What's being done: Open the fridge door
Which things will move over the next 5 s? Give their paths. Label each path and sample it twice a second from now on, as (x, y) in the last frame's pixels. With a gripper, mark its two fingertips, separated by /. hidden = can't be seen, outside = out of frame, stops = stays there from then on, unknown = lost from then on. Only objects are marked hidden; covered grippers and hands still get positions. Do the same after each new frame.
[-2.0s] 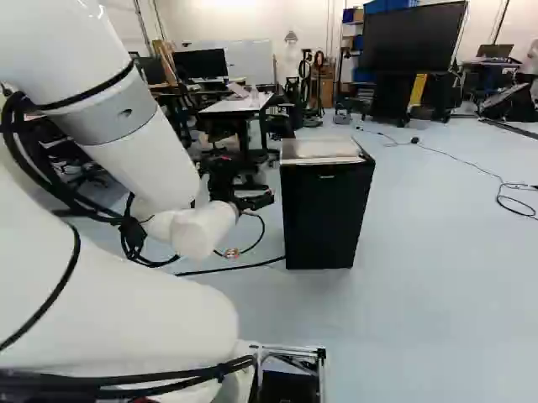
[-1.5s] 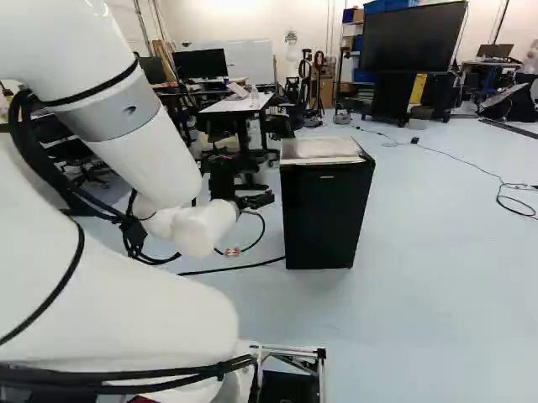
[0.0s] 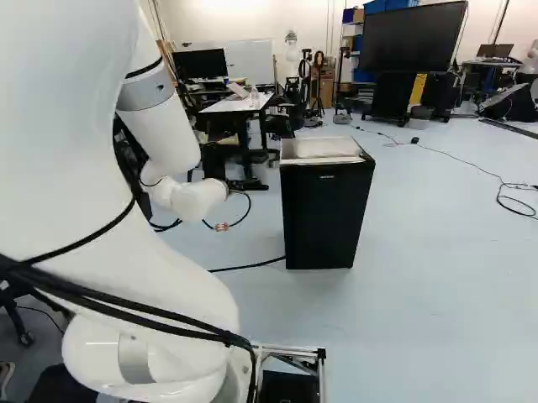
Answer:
robot's right gripper: (221, 179)/(255, 180) (220, 173)/(252, 176) (222, 172)/(252, 177) (231, 171)/(259, 177) (242, 171)/(267, 179) (252, 172)/(275, 182) (258, 169)/(280, 181) (262, 167)/(283, 180) (268, 168)/(288, 181) (275, 171)/(294, 186) (277, 171)/(296, 186)

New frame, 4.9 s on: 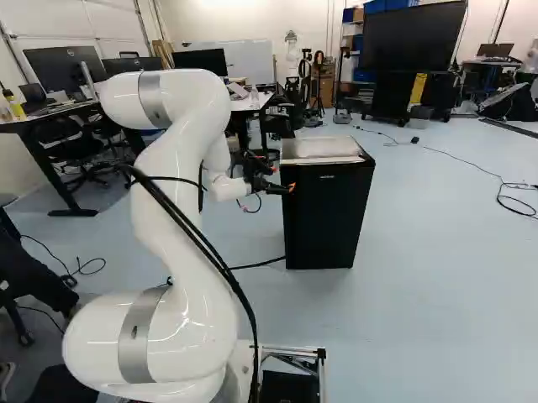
black mini fridge door: (325, 215) (325, 215) (328, 221) (330, 226) (332, 229) (335, 232) (338, 234) (338, 234) (338, 234) (338, 234) (342, 237)
black cable: (232, 269) (232, 269) (237, 269) (243, 269) (245, 272) (250, 280) (254, 285) (254, 285) (254, 285) (254, 285) (261, 293)
robot's right gripper: (277, 171)/(295, 186) (281, 172)/(299, 187) (286, 178)/(304, 195) (292, 193)/(307, 213) (296, 212)/(308, 236) (300, 218)/(310, 245) (300, 218)/(311, 244) (303, 213)/(315, 239) (306, 205)/(319, 231) (315, 202)/(327, 228) (331, 206)/(340, 235)

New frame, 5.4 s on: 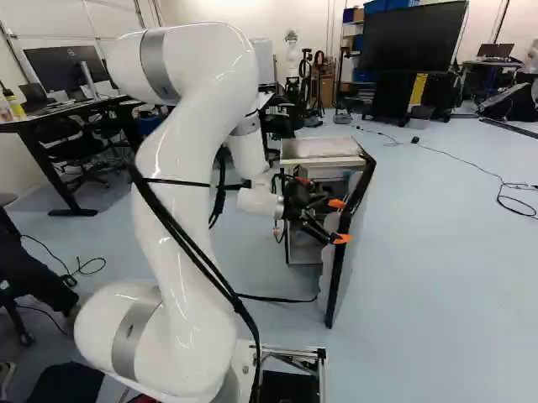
black mini fridge door: (346, 239) (358, 242) (370, 245) (385, 245) (384, 245) (381, 245) (377, 246) (377, 246) (388, 245) (398, 243) (402, 242)
black cable: (267, 299) (277, 304) (288, 309) (293, 320) (292, 321) (291, 322) (290, 322) (290, 323) (296, 324) (301, 326) (305, 328)
robot's right gripper: (345, 209)/(352, 240) (364, 215)/(366, 249) (383, 222)/(381, 258) (404, 227)/(398, 264) (404, 225)/(400, 262) (386, 220)/(391, 256) (378, 215)/(387, 249) (391, 211)/(398, 246) (409, 211)/(414, 247) (426, 211)/(430, 247) (441, 211)/(443, 248)

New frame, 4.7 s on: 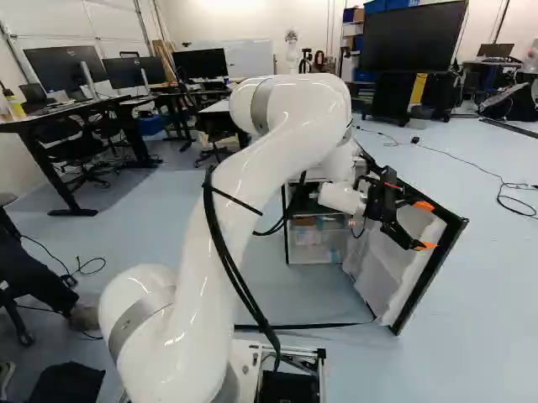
robot's right gripper: (433, 211)/(436, 248) (440, 211)/(442, 248) (420, 204)/(430, 239) (394, 198)/(413, 228) (367, 195)/(391, 219) (344, 194)/(372, 213) (343, 194)/(371, 213) (336, 191)/(364, 209) (319, 185)/(349, 200) (292, 181)/(324, 192) (262, 182)/(296, 189)

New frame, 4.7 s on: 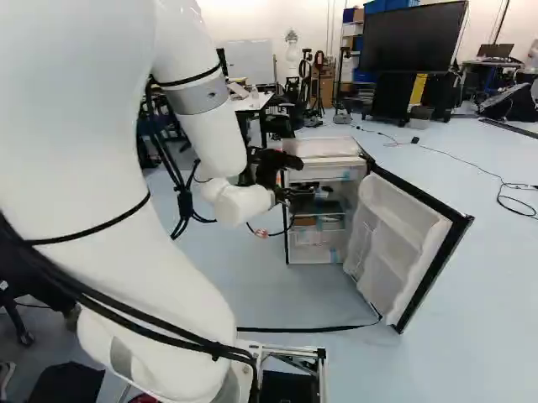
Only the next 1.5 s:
robot's right gripper: (279, 180)/(312, 190) (253, 184)/(288, 189) (237, 190)/(274, 191) (231, 192)/(269, 193)

